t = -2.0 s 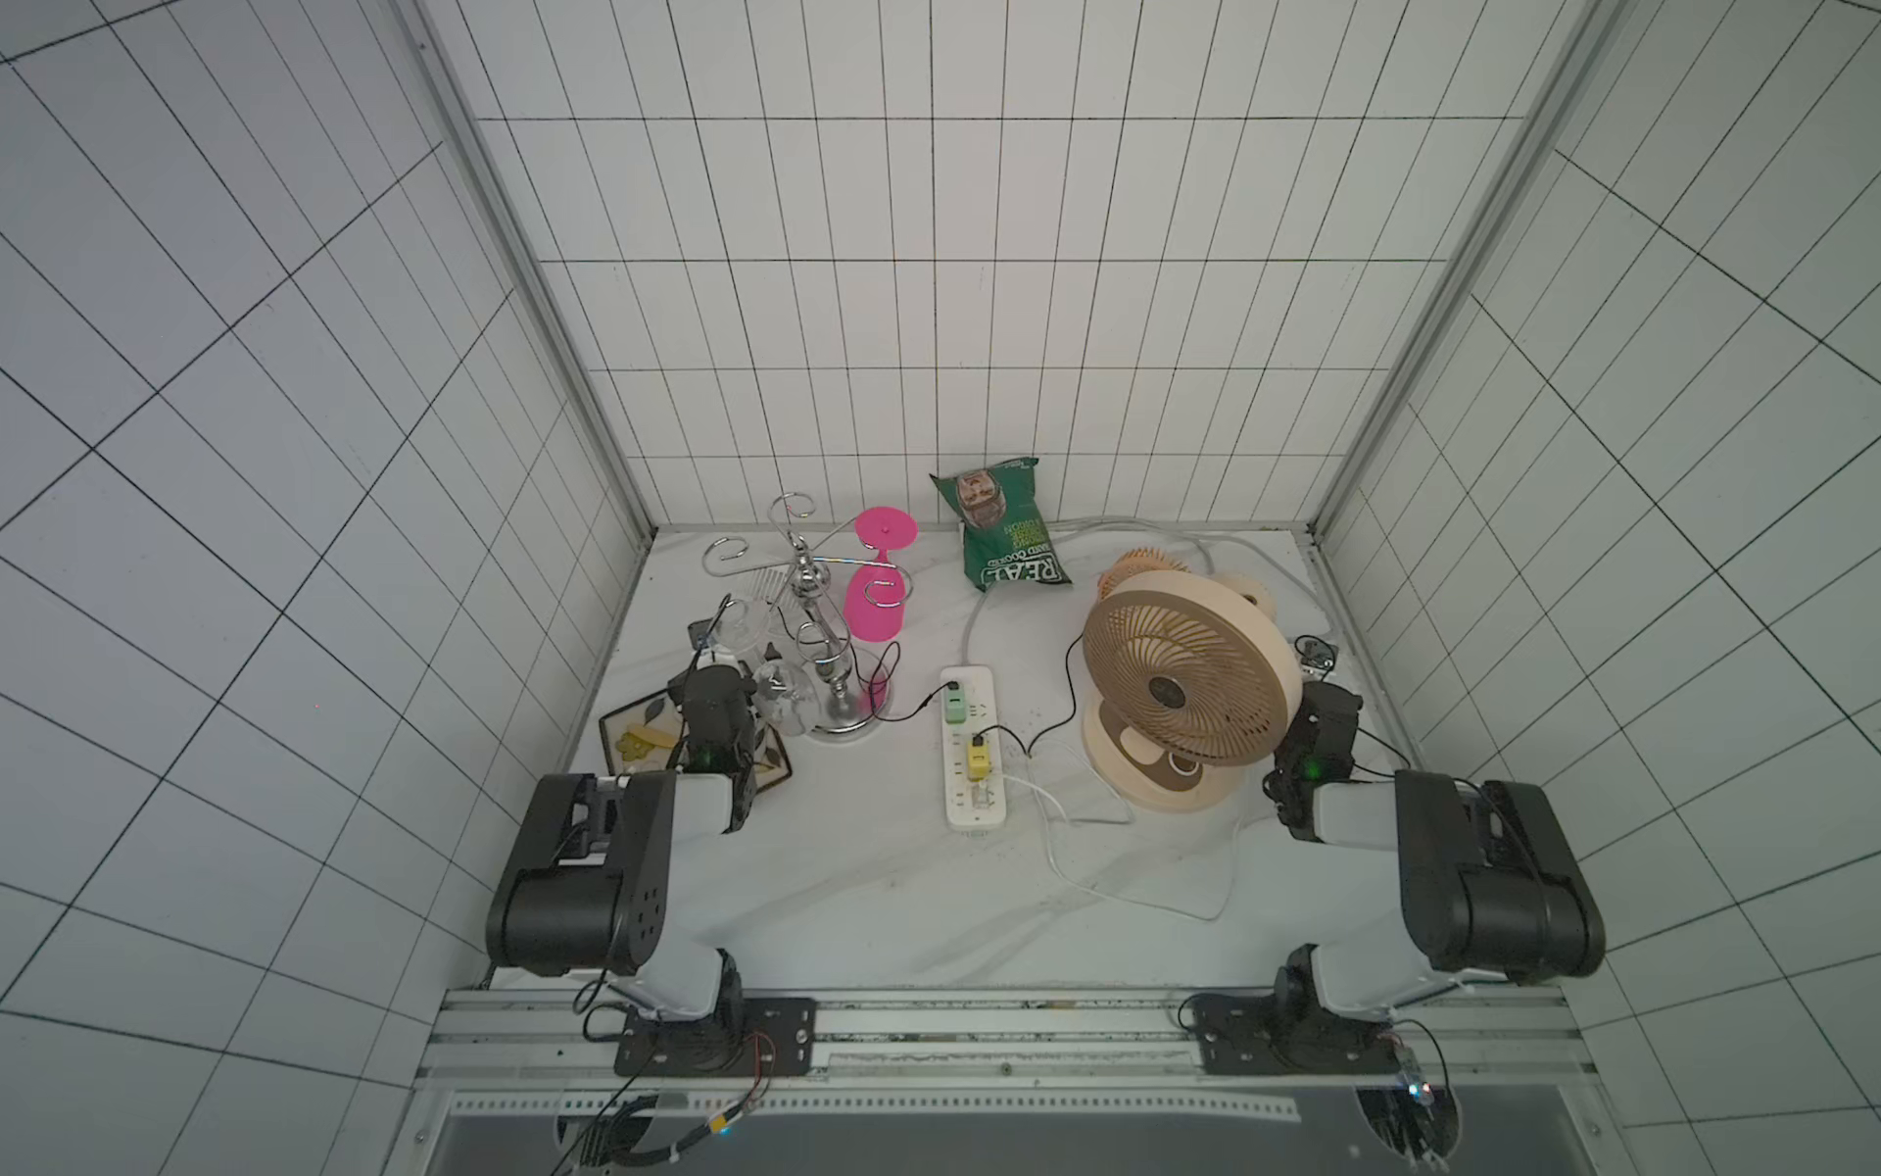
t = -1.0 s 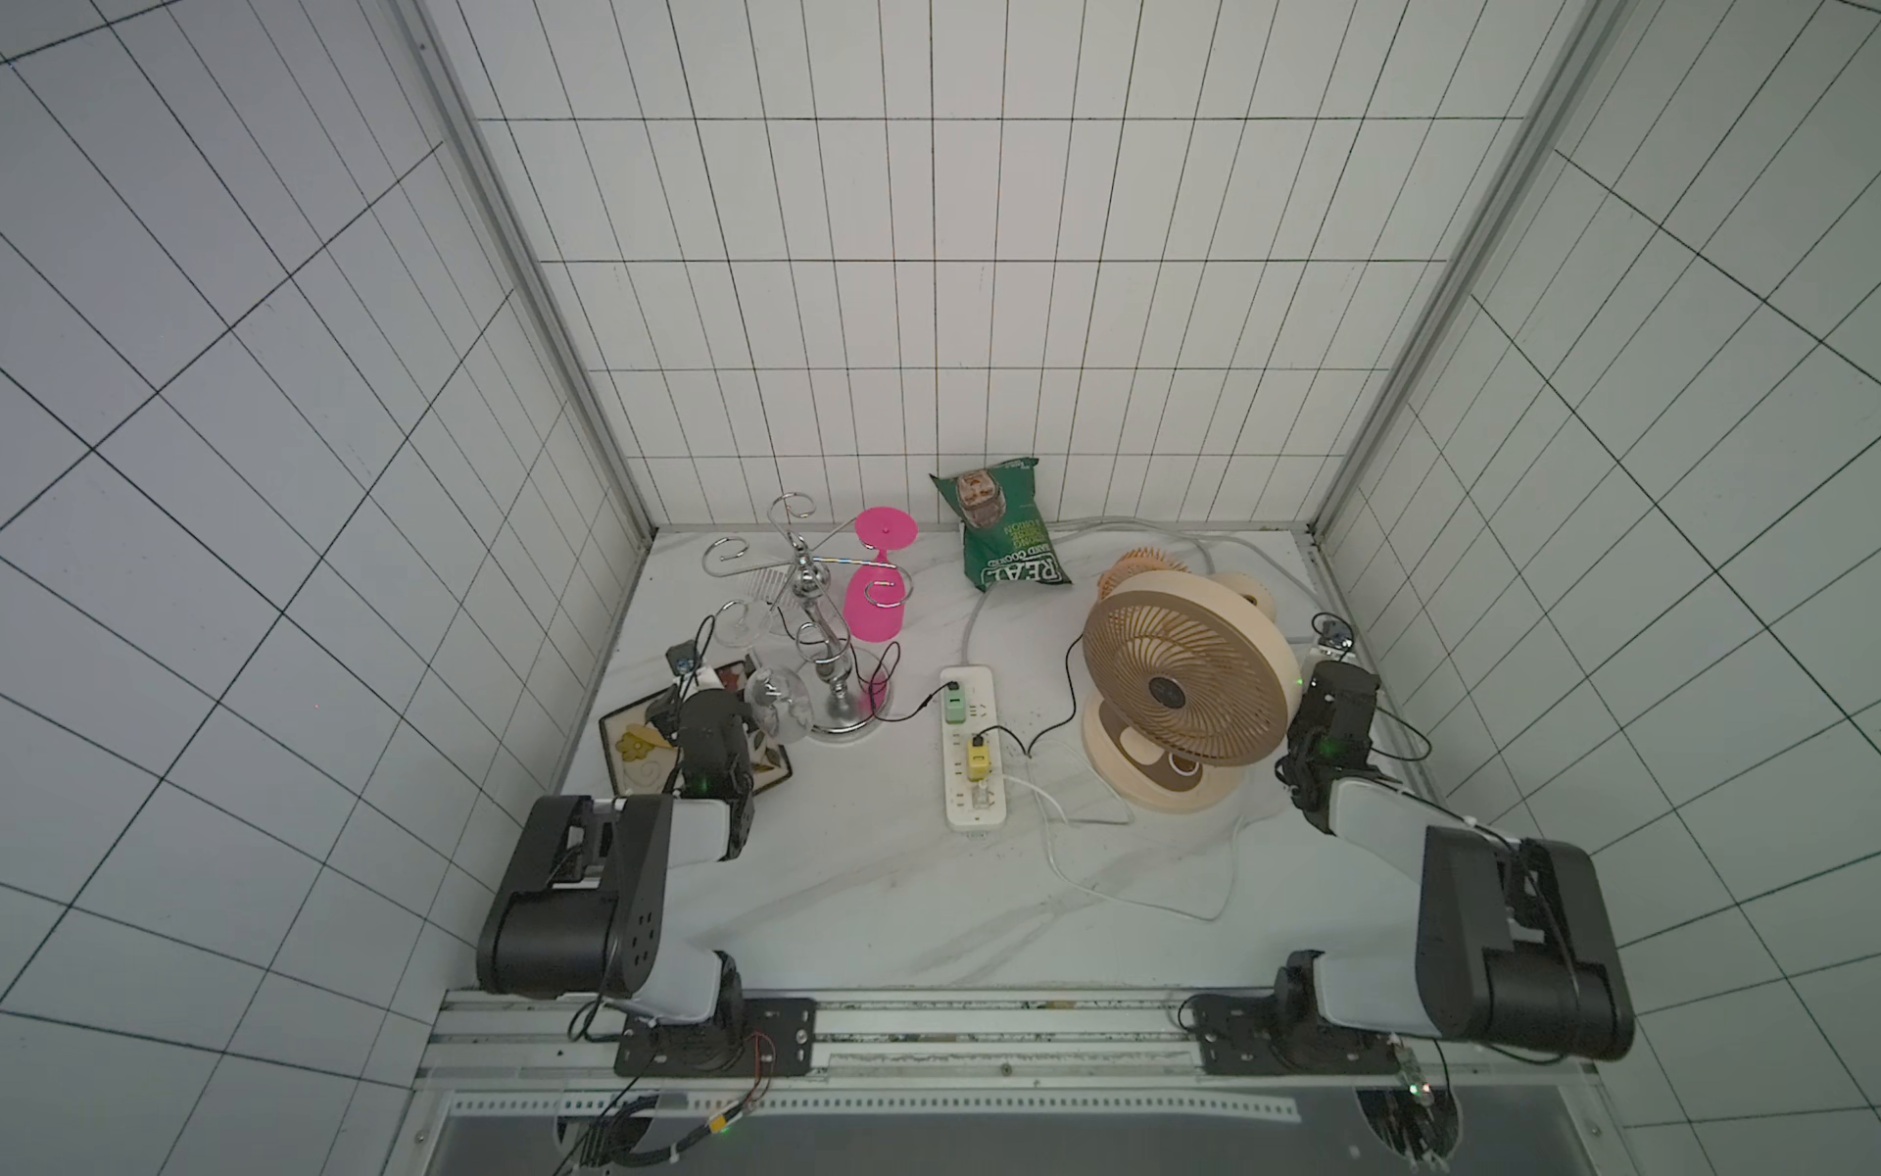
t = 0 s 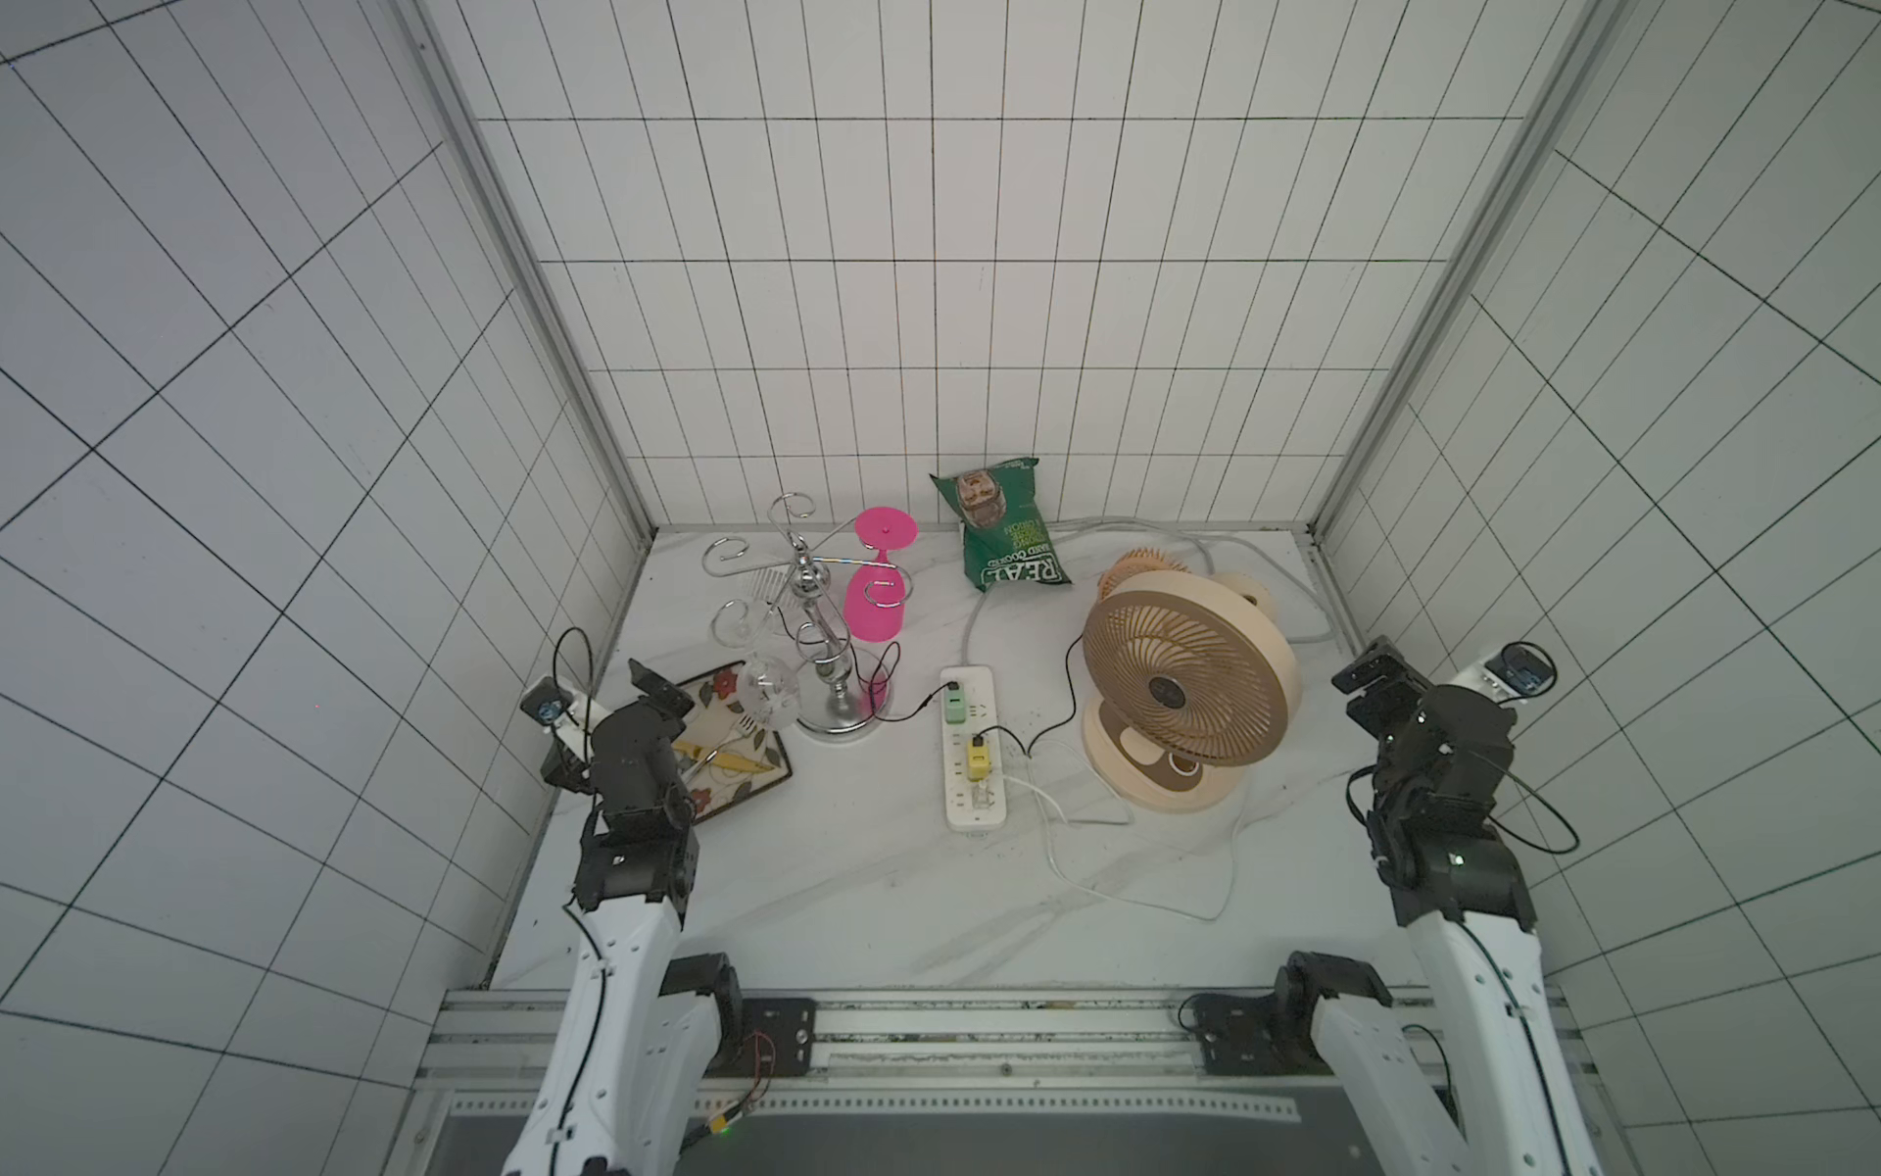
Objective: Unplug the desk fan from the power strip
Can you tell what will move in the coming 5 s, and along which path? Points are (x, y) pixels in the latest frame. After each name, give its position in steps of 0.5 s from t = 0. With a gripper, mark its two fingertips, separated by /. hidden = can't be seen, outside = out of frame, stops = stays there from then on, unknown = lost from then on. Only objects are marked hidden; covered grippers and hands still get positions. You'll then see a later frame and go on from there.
robot's left gripper: (566, 728)/(631, 666) (539, 660)/(614, 601) (686, 632)/(762, 617) (761, 736)/(818, 717) (816, 801)/(868, 761) (849, 841)/(893, 795) (821, 832)/(853, 774) (811, 843)/(842, 785) (817, 850)/(848, 793) (820, 848)/(850, 793) (865, 843)/(897, 802)
robot's right gripper: (1380, 640)/(1454, 700) (1320, 587)/(1384, 628) (1034, 684)/(1105, 658) (974, 766)/(1038, 735) (986, 795)/(1047, 765) (979, 785)/(1033, 769) (967, 780)/(1007, 774) (974, 784)/(1001, 780) (971, 789)/(990, 786) (977, 791)/(986, 790) (998, 804)/(1007, 802)

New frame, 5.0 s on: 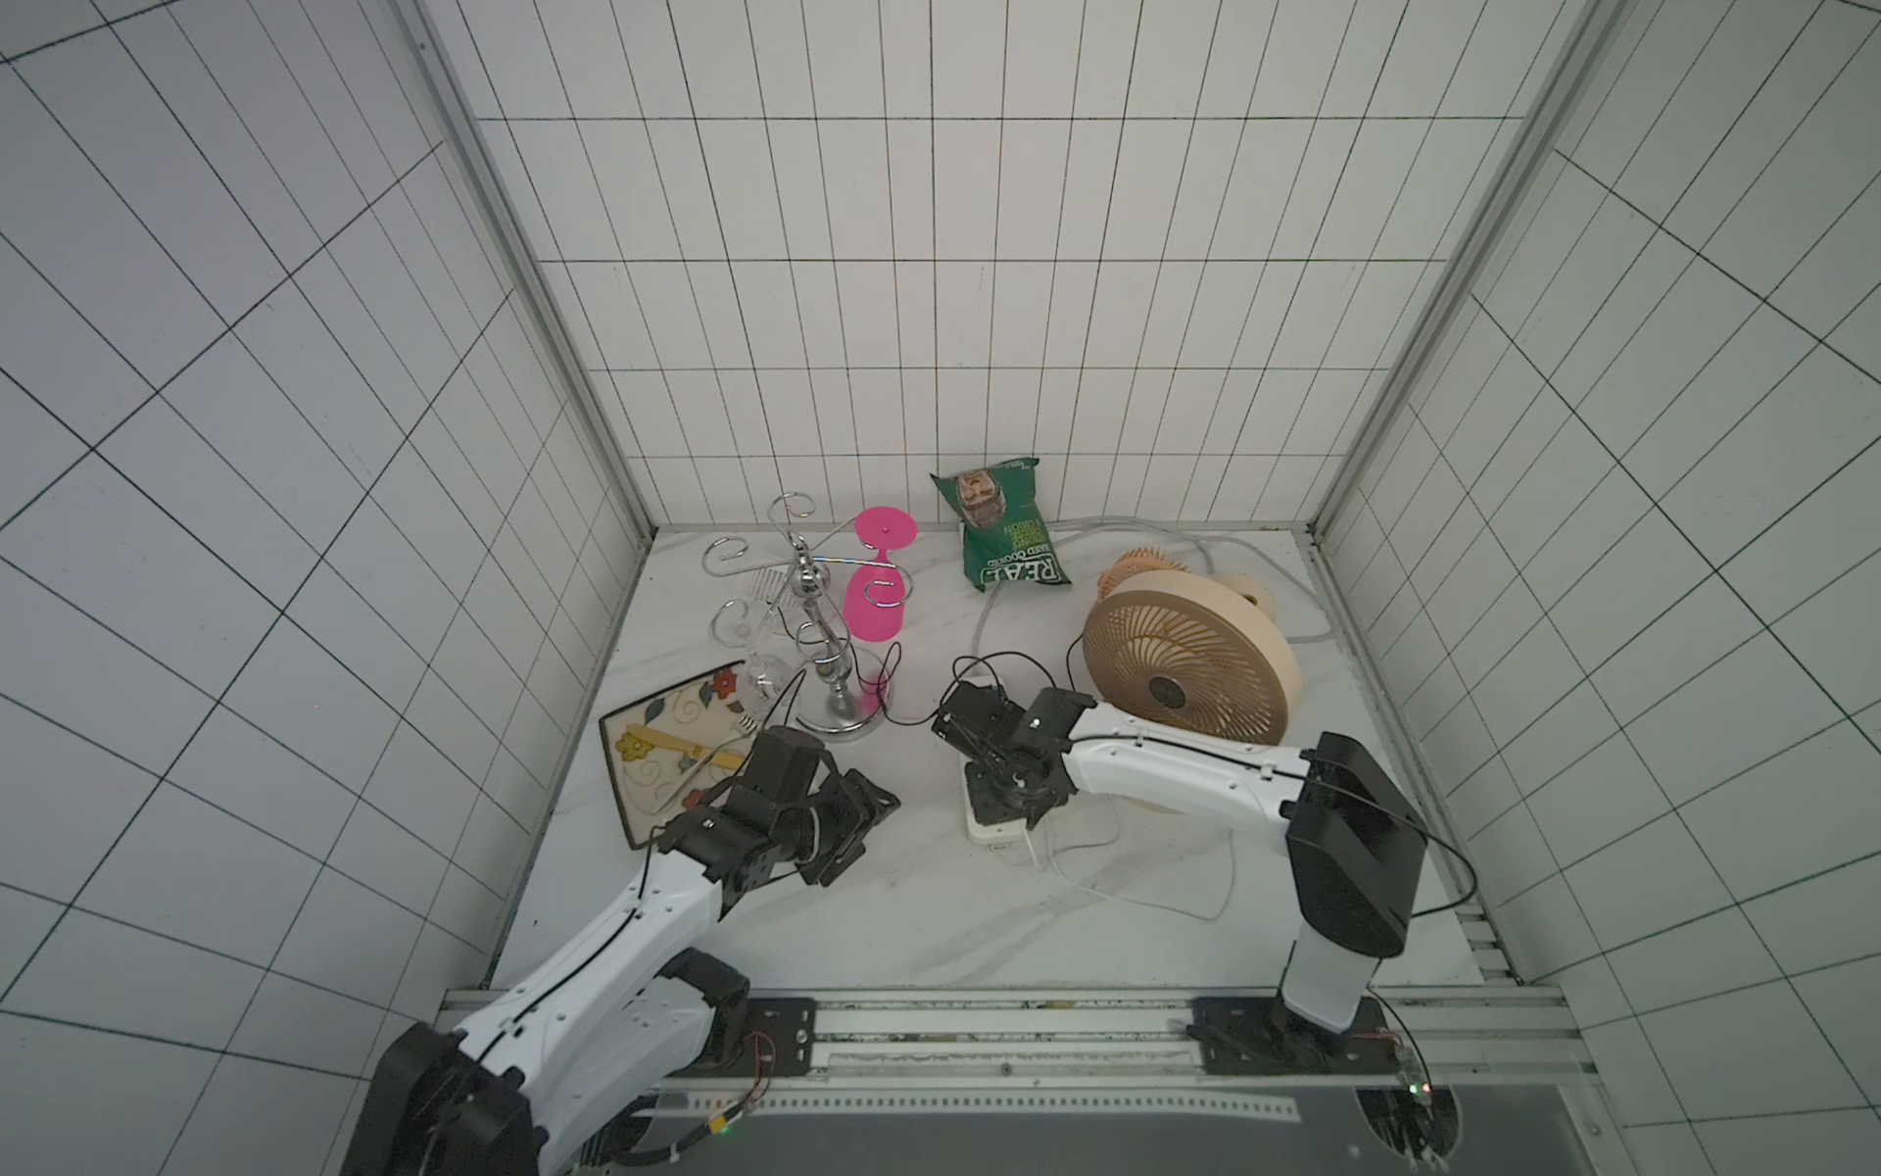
white power strip: (991, 761) (1002, 779) (961, 776) (952, 785) (952, 785) (955, 785) stops
robot's left gripper: (865, 843)/(897, 802) (918, 822)/(947, 792) (871, 812)/(897, 776) (913, 804)/(938, 778) (927, 811)/(951, 787) stops
robot's right gripper: (998, 804)/(1007, 802) (1013, 825)/(1021, 822) (976, 829)/(983, 825) (976, 835)/(982, 830) (976, 833)/(982, 829) (976, 832)/(983, 827) (982, 822)/(989, 818) (968, 801)/(975, 798) (1074, 810)/(1082, 808) (1144, 831)/(1152, 830) (1076, 831)/(1118, 821)

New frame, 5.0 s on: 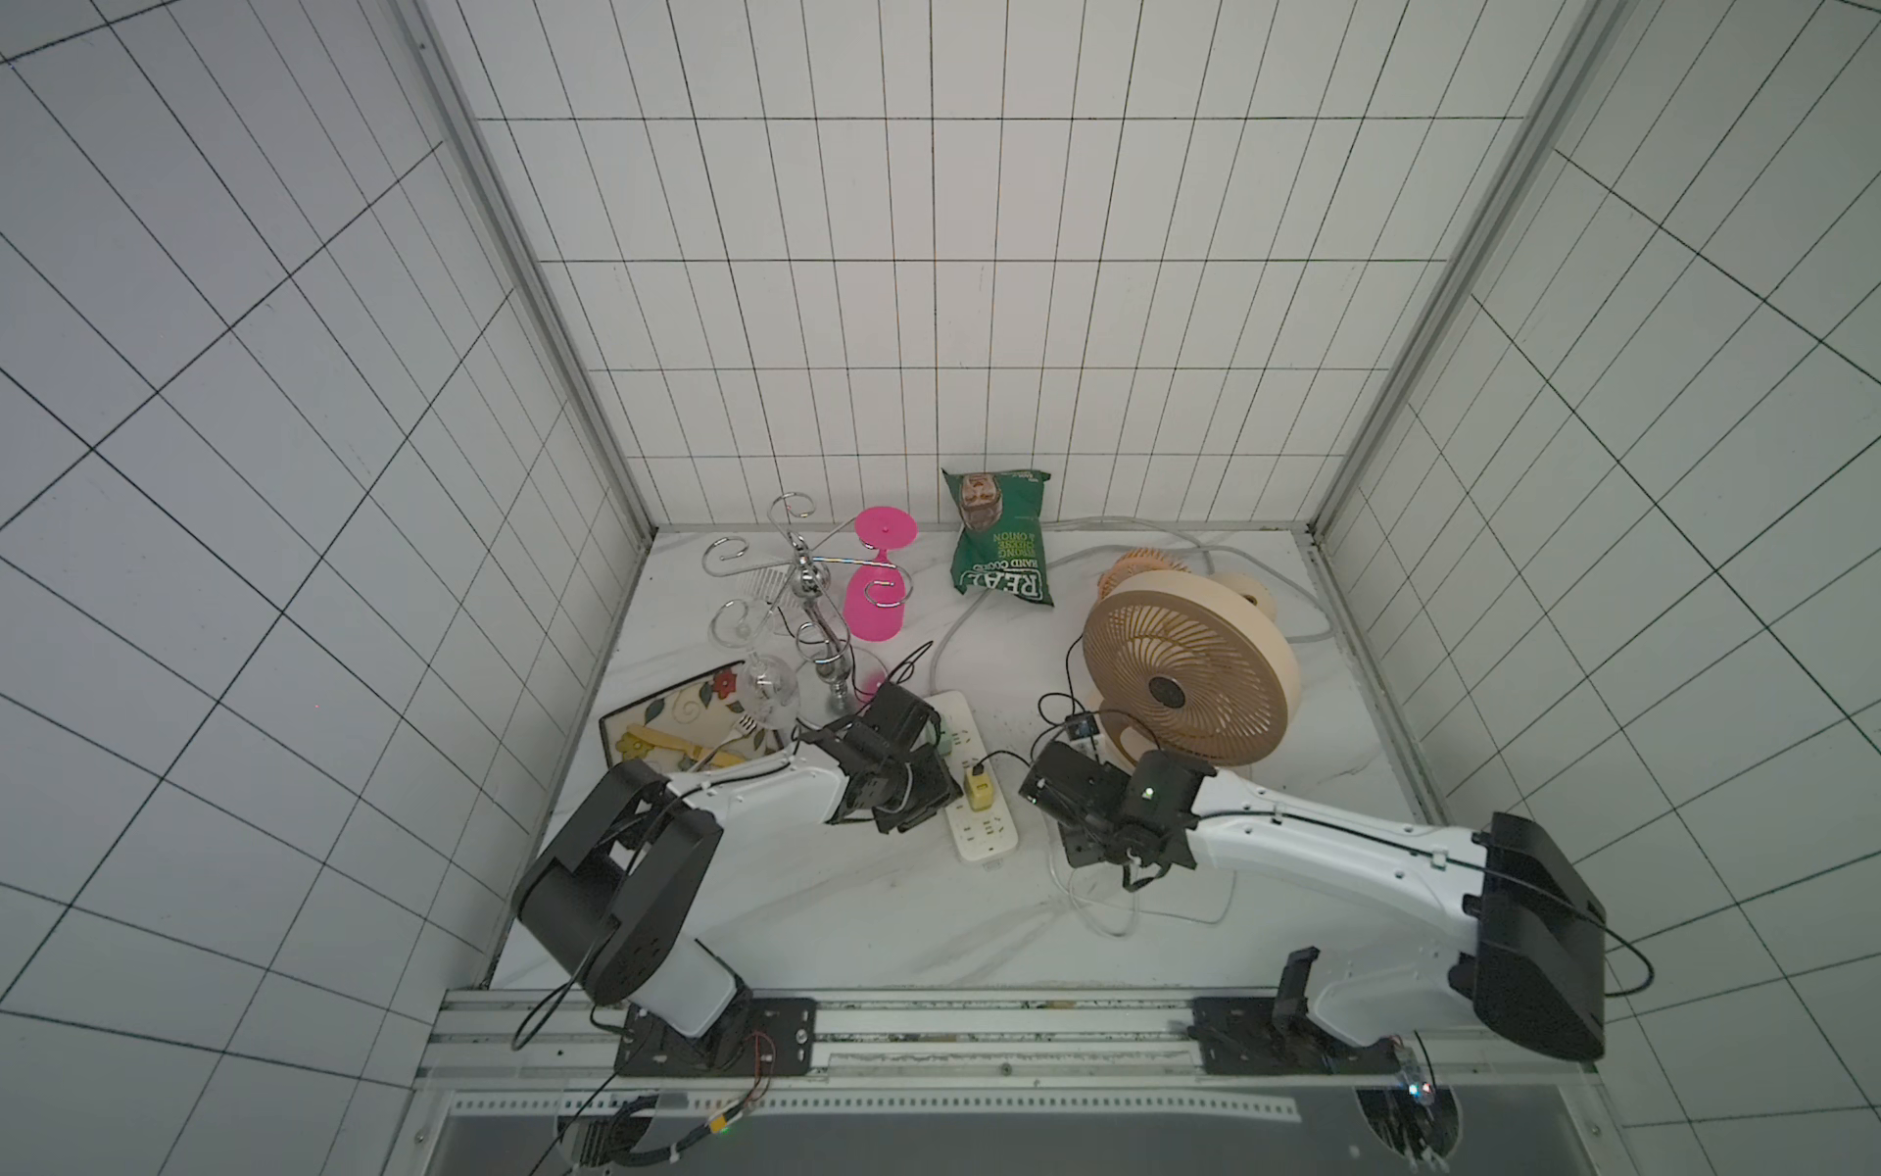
robot's left gripper: (934, 810)/(958, 794) (897, 809)/(926, 789) (858, 806)/(885, 782) (858, 809)/(884, 785) (883, 805)/(911, 781) (909, 803)/(935, 780) (926, 805)/(950, 784) stops
robot's right gripper: (1074, 827)/(1117, 817) (1006, 784)/(1051, 774) (969, 789)/(1006, 779) (968, 788)/(989, 782) (959, 793)/(978, 786) (957, 793)/(977, 786) (957, 793)/(977, 786) (961, 792)/(981, 784) (969, 788)/(989, 780) (968, 732)/(989, 725) (1023, 703)/(1043, 698)

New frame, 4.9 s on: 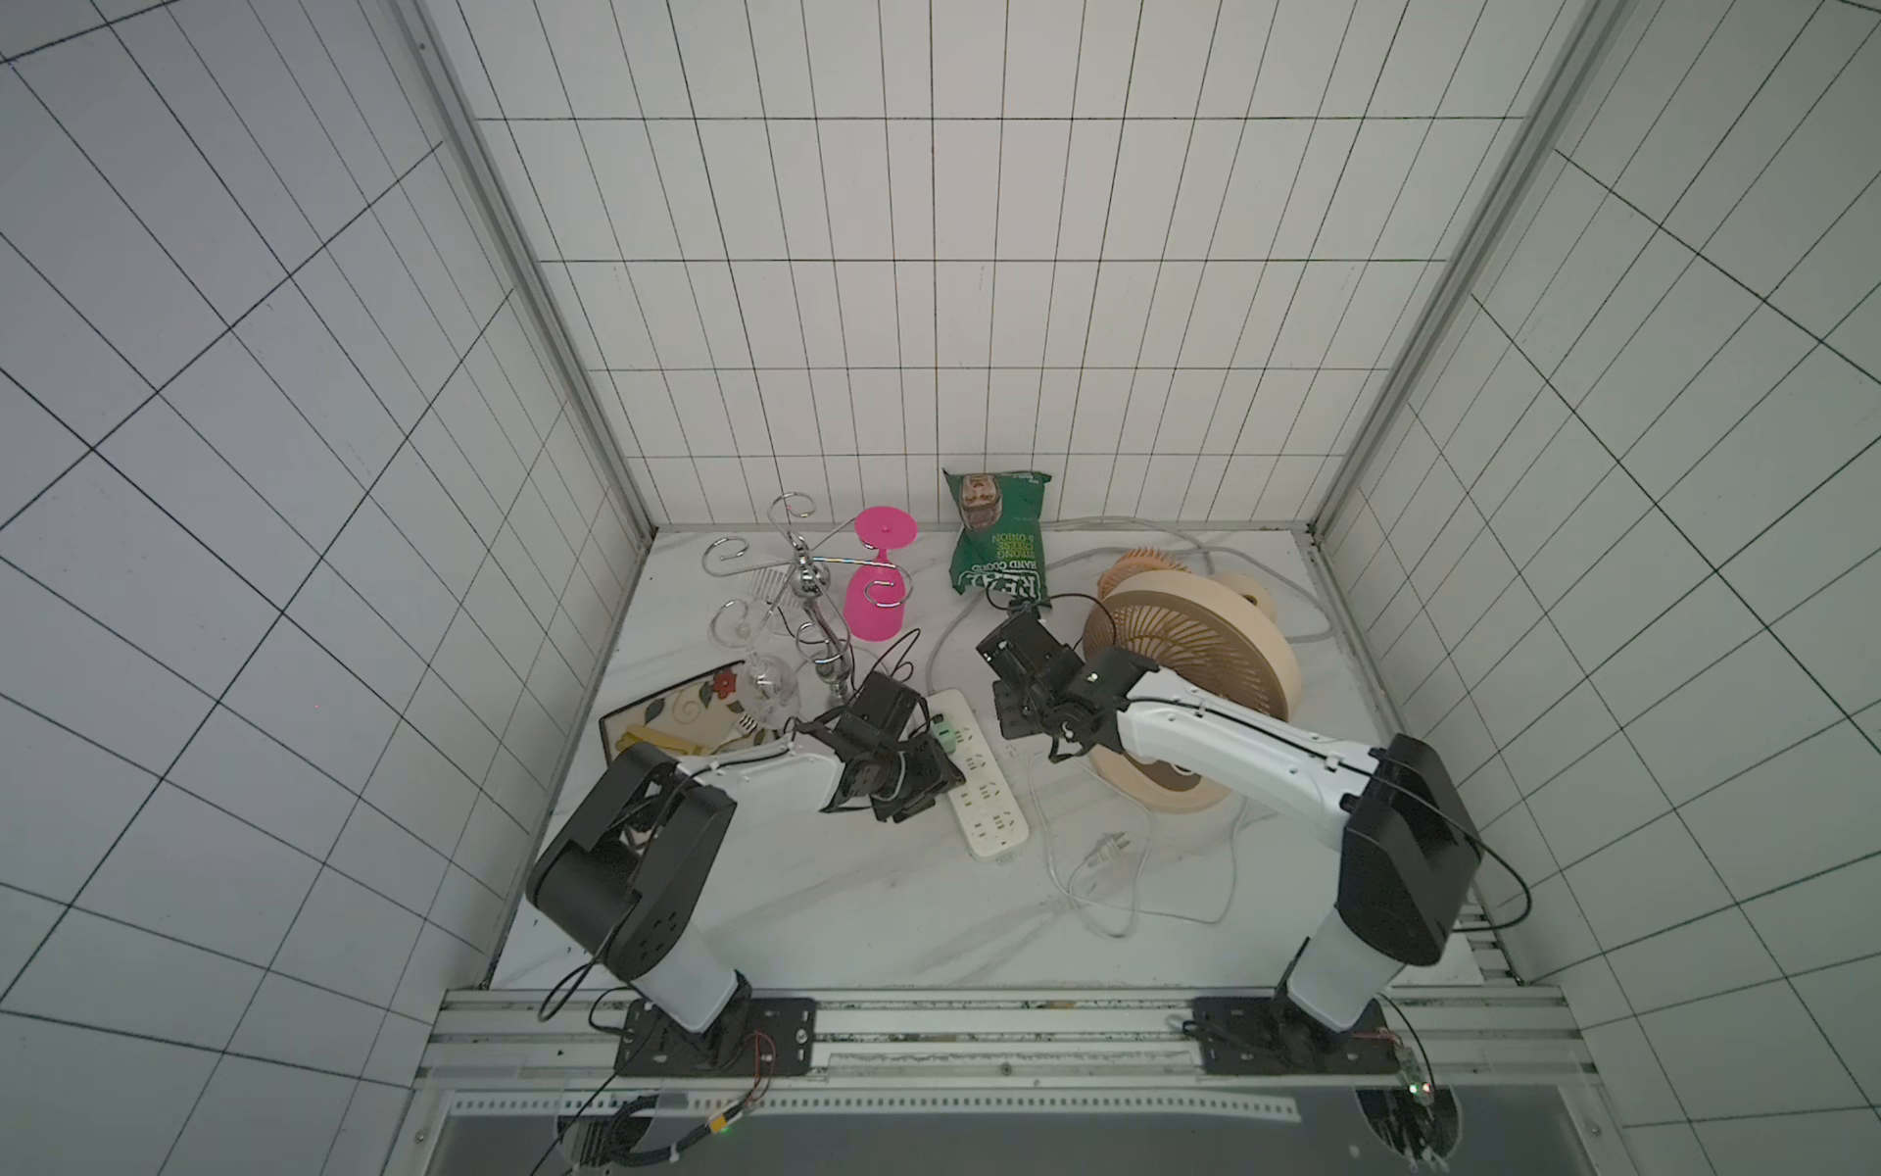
robot's left gripper: (933, 800)/(961, 781) (906, 795)/(937, 773) (843, 806)/(869, 775) (824, 804)/(846, 771) (835, 816)/(854, 784) (841, 819)/(860, 787) (841, 822)/(860, 789) (888, 812)/(912, 788) (926, 821)/(949, 799) (949, 823)/(971, 804) (960, 828)/(980, 810)
robot's right gripper: (1014, 701)/(1036, 696) (1027, 692)/(1045, 685) (1021, 698)/(1059, 675) (982, 704)/(1022, 685) (947, 755)/(984, 739) (936, 752)/(972, 738) (934, 739)/(958, 731) (953, 748)/(973, 742) stops

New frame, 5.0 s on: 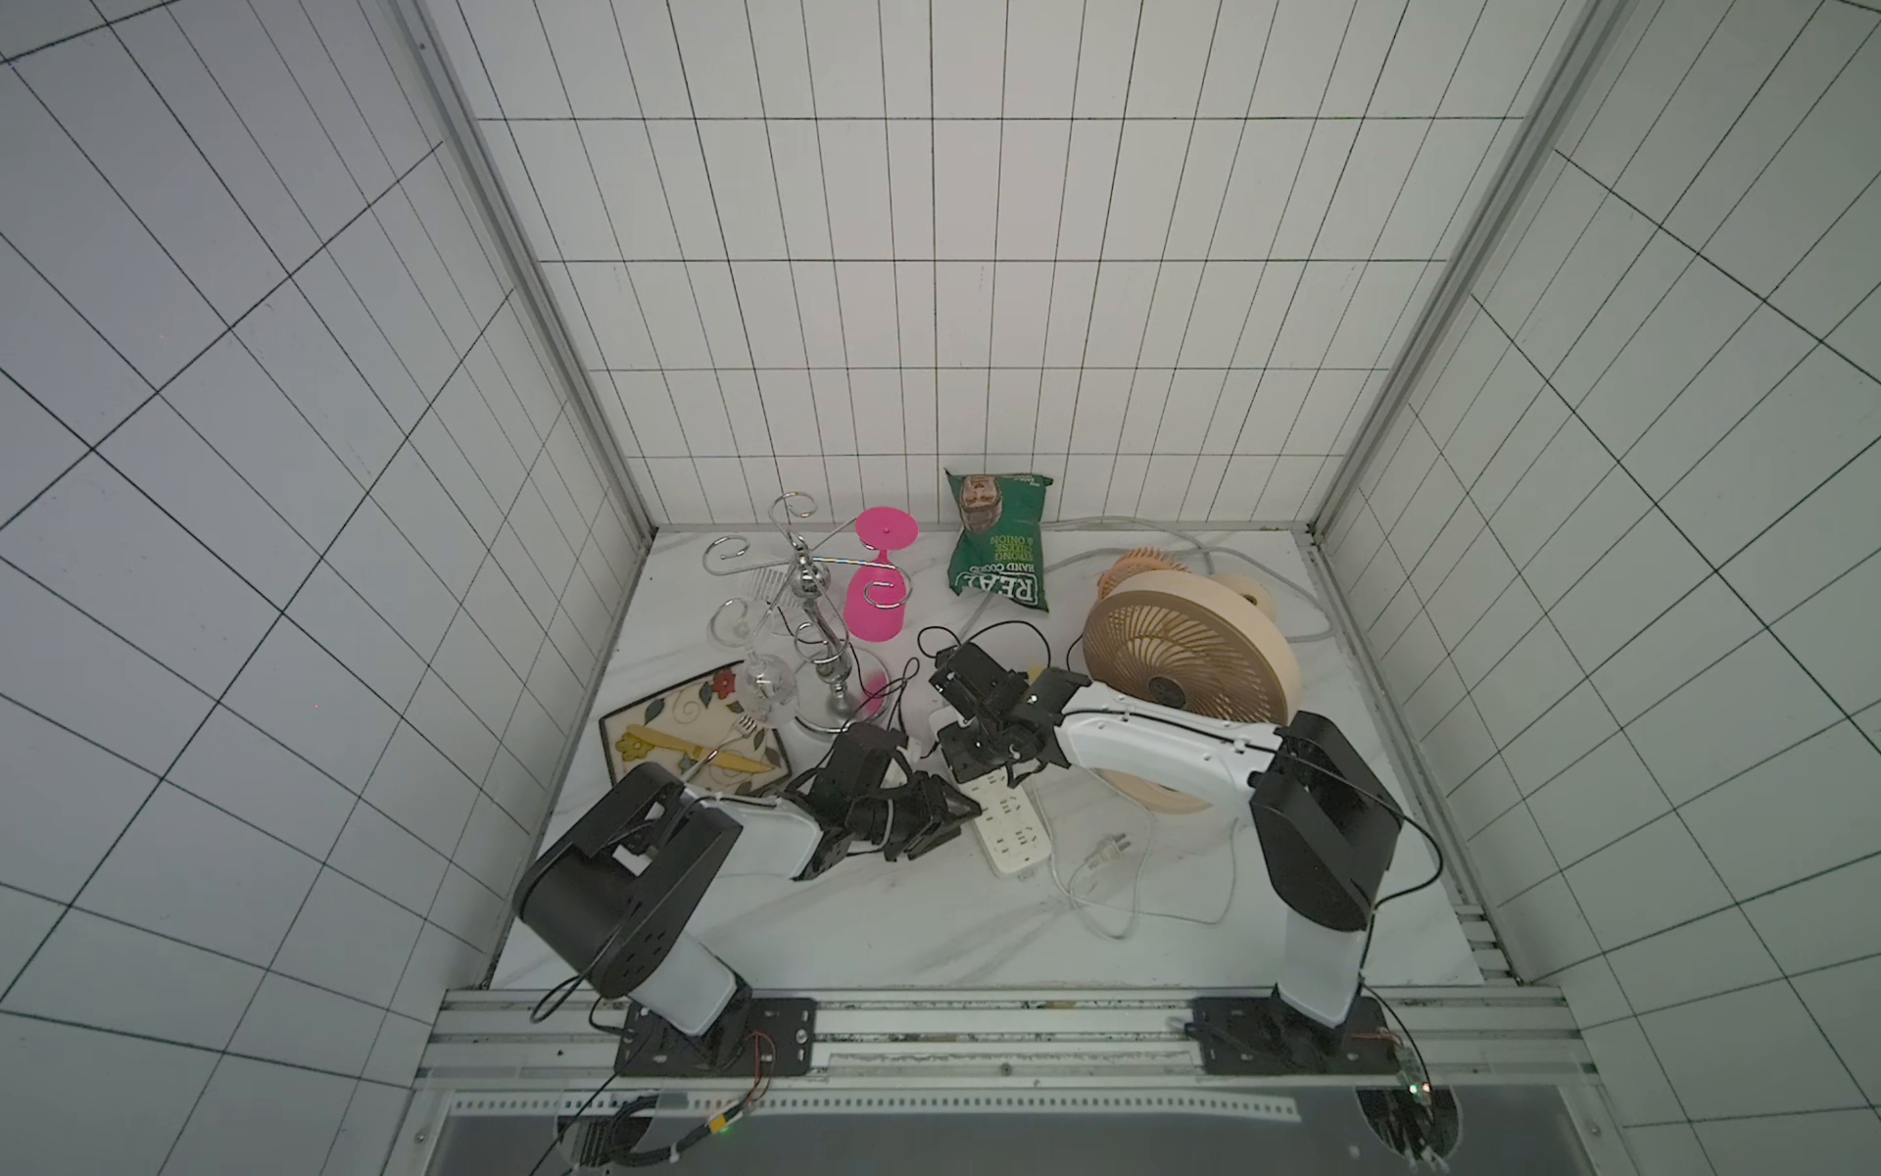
robot's left gripper: (960, 828)/(980, 810) (961, 816)/(981, 799) (963, 820)/(981, 804) (964, 822)/(982, 805) (941, 813)/(971, 791) (910, 794)/(940, 772) (790, 779)/(811, 748) (720, 841)/(740, 798) (712, 861)/(731, 815) (741, 851)/(752, 809) (750, 814)/(756, 779)
robot's right gripper: (952, 756)/(970, 748) (950, 759)/(968, 750) (957, 757)/(976, 750) (955, 707)/(975, 701) (985, 687)/(1006, 685) (990, 675)/(1011, 673) (951, 657)/(971, 656) (932, 650)/(949, 653) (924, 644)/(968, 647) (948, 662)/(998, 657) (1030, 703)/(1085, 694)

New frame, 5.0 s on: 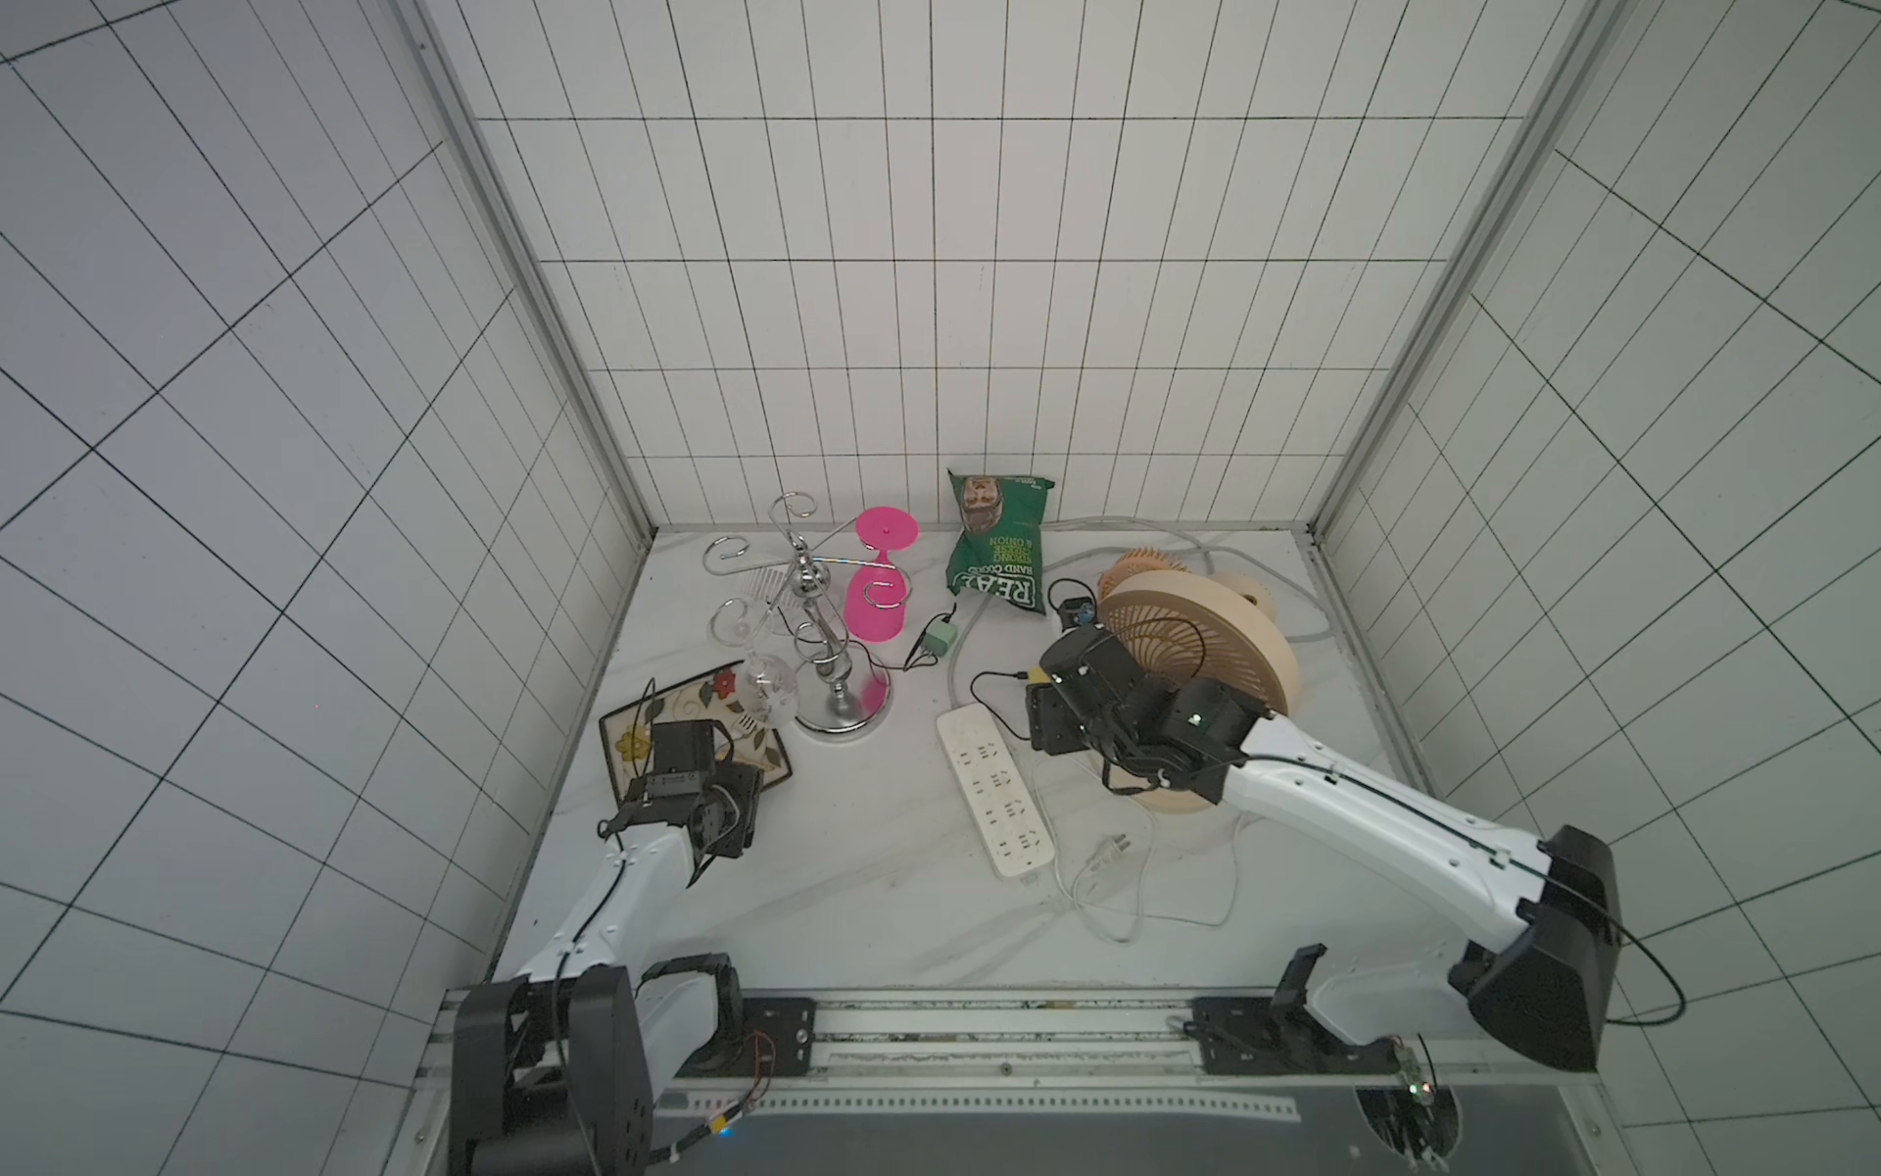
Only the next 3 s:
robot's left gripper: (750, 814)/(756, 779) (729, 792)/(736, 758) (720, 801)/(735, 759) (623, 747)/(669, 679) (626, 727)/(686, 678) (671, 676)/(737, 648) (701, 674)/(769, 657)
robot's right gripper: (1030, 703)/(1085, 694) (1172, 672)/(1236, 673) (1328, 580)/(1403, 600) (1346, 722)/(1414, 770) (1274, 692)/(1335, 714) (1251, 676)/(1318, 694) (1249, 676)/(1319, 696)

